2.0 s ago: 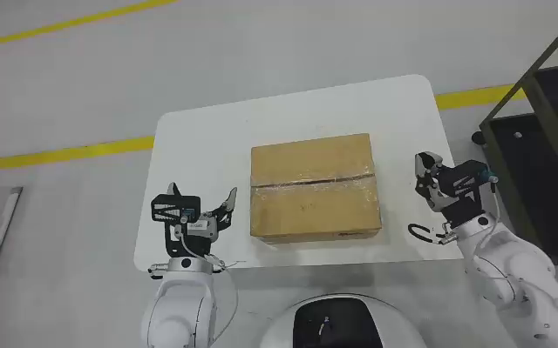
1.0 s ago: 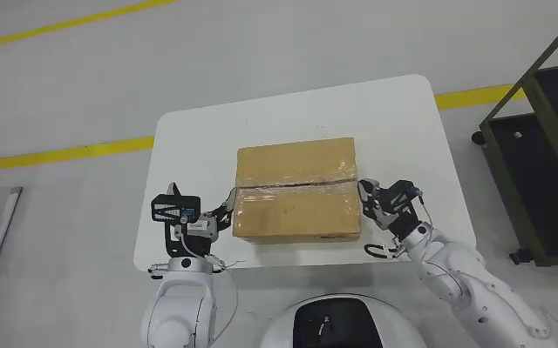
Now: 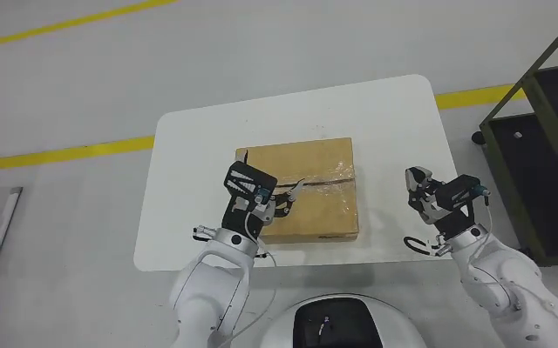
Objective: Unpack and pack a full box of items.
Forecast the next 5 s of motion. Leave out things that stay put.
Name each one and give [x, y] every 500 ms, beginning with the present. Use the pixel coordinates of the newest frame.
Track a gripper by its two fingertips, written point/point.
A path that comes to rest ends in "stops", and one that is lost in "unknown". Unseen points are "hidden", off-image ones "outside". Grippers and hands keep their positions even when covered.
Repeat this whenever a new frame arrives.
clear tape strip: [295, 184] [295, 184] [295, 184] [295, 184] [295, 184] [288, 185] [270, 185] [250, 185] [220, 186] [185, 189] [165, 201]
robot's left gripper: [240, 152]/[306, 182] [306, 172]/[360, 215] [305, 168]/[359, 202] [312, 166]/[365, 201] [319, 170]/[349, 191] [327, 177]/[327, 177] [297, 163]/[297, 163] [239, 157]/[240, 157] [165, 156]/[165, 156] [134, 164]/[134, 164] [117, 179]/[119, 179]
robot's right gripper: [406, 169]/[406, 169] [408, 169]/[408, 169] [412, 173]/[412, 173] [411, 175]/[411, 175] [411, 174]/[411, 174] [408, 172]/[409, 172] [399, 155]/[400, 155] [353, 167]/[353, 166] [343, 171]/[344, 171] stops

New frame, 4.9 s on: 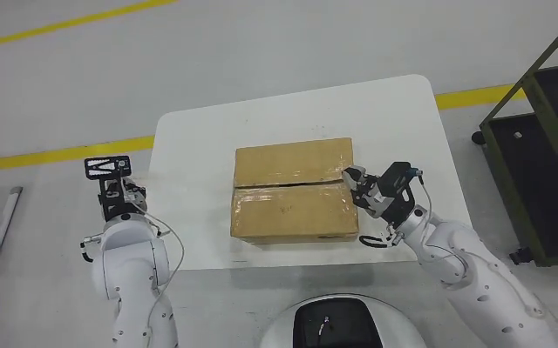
brown cardboard box: [295, 191] [295, 191] [295, 191] [295, 191] [295, 191] [295, 190] [298, 185] [298, 174] stops
clear tape strip: [166, 197] [161, 213] [200, 224] [212, 226] [212, 226] [212, 226] [212, 226] [212, 226] [212, 226] [212, 226] hidden
robot's left gripper: [120, 176]/[121, 176] [68, 197]/[128, 186] [155, 152]/[221, 161] [263, 150]/[310, 187] [267, 151]/[303, 192] [268, 143]/[298, 176] [280, 140]/[282, 143] [261, 72]/[295, 115] [268, 74]/[296, 118] [262, 72]/[296, 114] [219, 111]/[273, 142]
robot's right gripper: [341, 172]/[342, 171] [342, 170]/[342, 170] [370, 157]/[370, 157] [404, 159]/[404, 159] [407, 161]/[407, 161] [405, 163]/[405, 163] [403, 163]/[404, 163] [404, 163]/[405, 163] [405, 161]/[406, 161] [407, 157]/[408, 157] [397, 157]/[398, 157]

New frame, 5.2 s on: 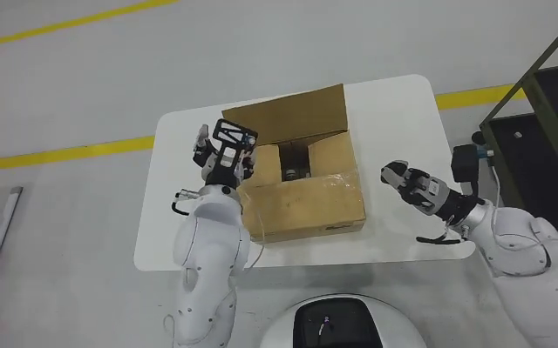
robot's left gripper: [196, 129]/[257, 152] [187, 142]/[251, 156] [187, 142]/[251, 156] [187, 142]/[251, 156] [187, 142]/[251, 156] [187, 142]/[251, 156] [184, 141]/[249, 154] [206, 133]/[268, 156] [236, 148]/[290, 185] [249, 158]/[299, 201] [254, 169]/[304, 219]
robot's right gripper: [380, 169]/[380, 169] [377, 169]/[378, 168] [367, 163]/[368, 162] [348, 173]/[356, 161] [339, 184]/[345, 175] [342, 209]/[346, 197] [339, 197]/[339, 197] [340, 199]/[340, 198] [340, 202]/[341, 201] [360, 207]/[382, 152] [342, 199]/[353, 174]

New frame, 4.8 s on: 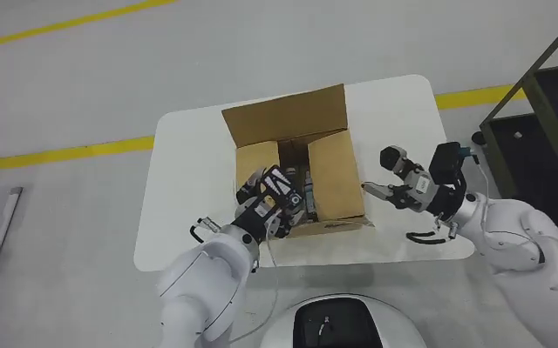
brown cardboard box: [297, 170] [298, 177] [299, 182] [299, 181] [299, 181] [299, 181] [294, 181] [299, 182] stops
robot's left gripper: [254, 167]/[304, 214] [232, 160]/[286, 204] [226, 151]/[281, 190] [227, 150]/[282, 187] [250, 161]/[294, 203] [253, 165]/[290, 203] [244, 168]/[275, 198] [254, 178]/[255, 178] [250, 179]/[261, 184] [182, 155]/[238, 182] [161, 167]/[212, 194]
robot's right gripper: [362, 190]/[385, 151] [338, 215]/[338, 215] [341, 232]/[341, 232] [391, 169]/[391, 168] [371, 196]/[371, 196] [381, 171]/[382, 170] [348, 187]/[348, 187] [344, 185]/[345, 184] [344, 182]/[344, 182] [341, 186]/[341, 186] [340, 187]/[340, 186]

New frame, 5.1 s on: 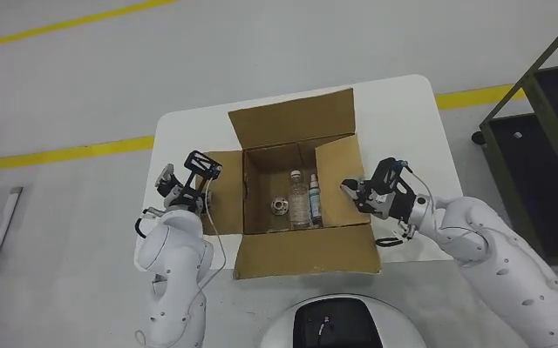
robot's left gripper: [160, 168]/[211, 194] [163, 136]/[229, 159] [257, 145]/[317, 186] [262, 148]/[322, 190] [294, 172]/[346, 179] [295, 172]/[348, 180] [306, 176]/[353, 179] [309, 185]/[348, 175] [318, 189]/[346, 167] [324, 180]/[351, 160] [351, 163]/[388, 153]
robot's right gripper: [340, 186]/[340, 185] [388, 157]/[389, 156] [409, 171]/[409, 171] [395, 183]/[395, 183] [386, 188]/[386, 188] [384, 189]/[384, 189] [380, 190]/[381, 190] [374, 195]/[374, 195] [368, 196]/[369, 196] [367, 195]/[368, 194] [398, 175]/[424, 164]

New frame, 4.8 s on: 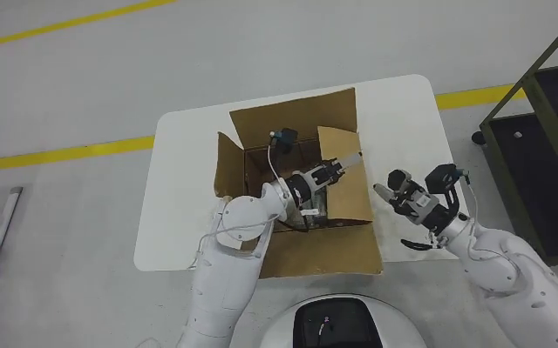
robot's left gripper: [332, 170]/[361, 155] [387, 174]/[430, 168] [389, 182]/[436, 180] [388, 186]/[436, 188] [355, 172]/[405, 176] [275, 176]/[325, 188] stops
robot's right gripper: [372, 189]/[391, 175] [449, 154]/[464, 157] [431, 142]/[435, 141] [402, 153]/[408, 151] [405, 155]/[405, 155] [403, 159]/[403, 159] [423, 157]/[454, 142] [440, 162]/[502, 128] [444, 155]/[507, 122] [437, 151]/[499, 121] [437, 151]/[499, 121]

